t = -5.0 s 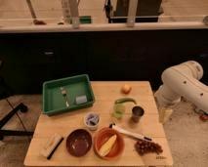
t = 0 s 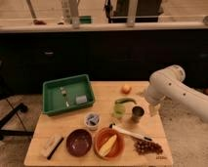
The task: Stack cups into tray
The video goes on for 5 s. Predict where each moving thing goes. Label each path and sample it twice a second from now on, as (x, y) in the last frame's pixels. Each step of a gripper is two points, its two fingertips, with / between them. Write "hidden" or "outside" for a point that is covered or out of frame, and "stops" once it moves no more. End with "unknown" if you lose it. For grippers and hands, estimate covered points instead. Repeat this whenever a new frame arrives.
robot's right gripper: (151, 115)/(137, 96) (151, 114)/(136, 96) (150, 112)/(134, 95) (149, 112)/(133, 95) (148, 111)/(132, 95) (147, 111)/(130, 95) (146, 111)/(129, 96) (146, 112)/(129, 97) (146, 113)/(130, 98) (146, 114)/(131, 100) (147, 115)/(132, 100)

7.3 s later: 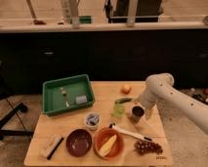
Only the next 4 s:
robot's right gripper: (146, 119)/(131, 103) (145, 120)/(129, 104) (146, 120)/(128, 107) (146, 120)/(127, 109) (146, 118)/(126, 111) (148, 117)/(127, 112) (149, 117)/(128, 112) stops

